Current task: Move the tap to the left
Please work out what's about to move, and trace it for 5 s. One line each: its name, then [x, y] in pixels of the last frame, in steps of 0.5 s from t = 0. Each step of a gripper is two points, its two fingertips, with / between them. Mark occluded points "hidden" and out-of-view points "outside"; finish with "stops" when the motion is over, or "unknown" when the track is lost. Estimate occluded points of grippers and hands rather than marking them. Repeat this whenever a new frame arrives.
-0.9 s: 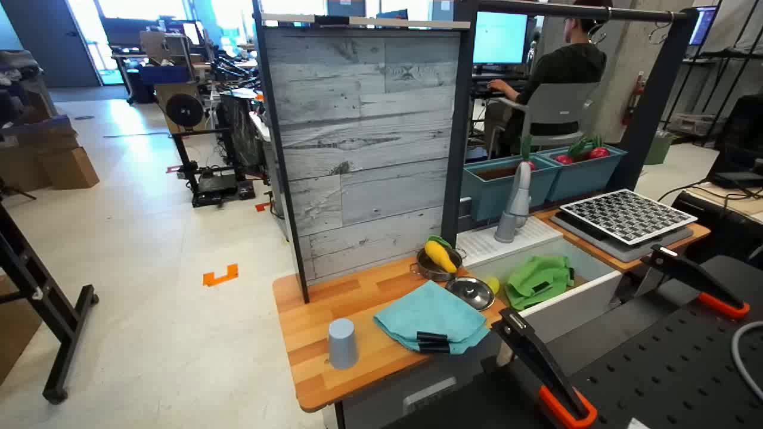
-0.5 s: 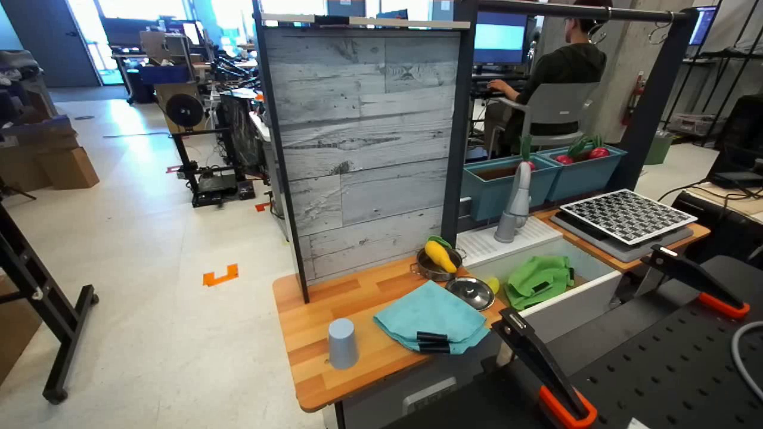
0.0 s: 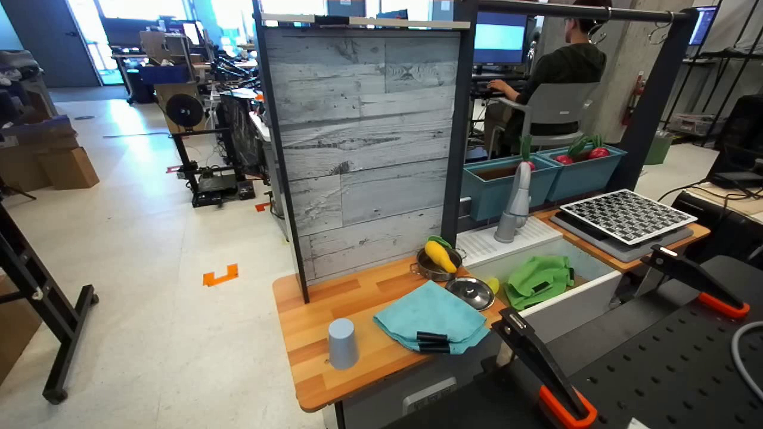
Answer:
gripper: outside outside [650, 101]/[584, 96] [605, 150]/[550, 142] [585, 178]/[536, 170] [571, 184]/[525, 177] [562, 184]/[516, 177] [550, 192]/[514, 187] [530, 197]/[518, 195] [529, 196]/[517, 194] [523, 195]/[511, 193]

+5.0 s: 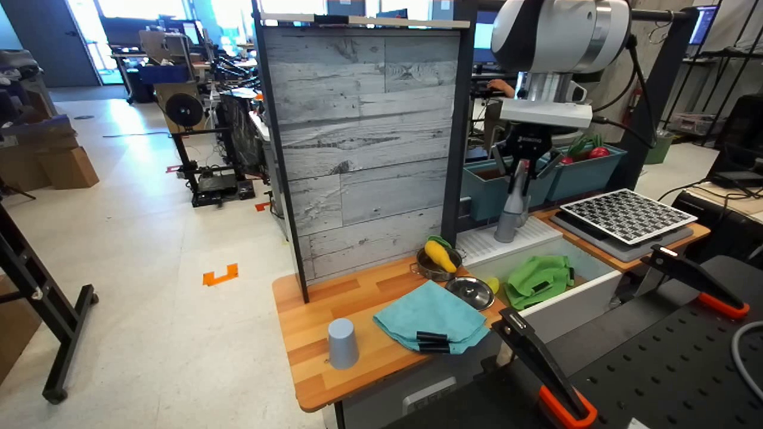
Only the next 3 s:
gripper: [523, 195]/[511, 193] [522, 193]/[510, 192] [508, 180]/[483, 178] [509, 166]/[468, 161] [509, 167]/[468, 161] [520, 166]/[477, 161] [554, 156]/[506, 151]

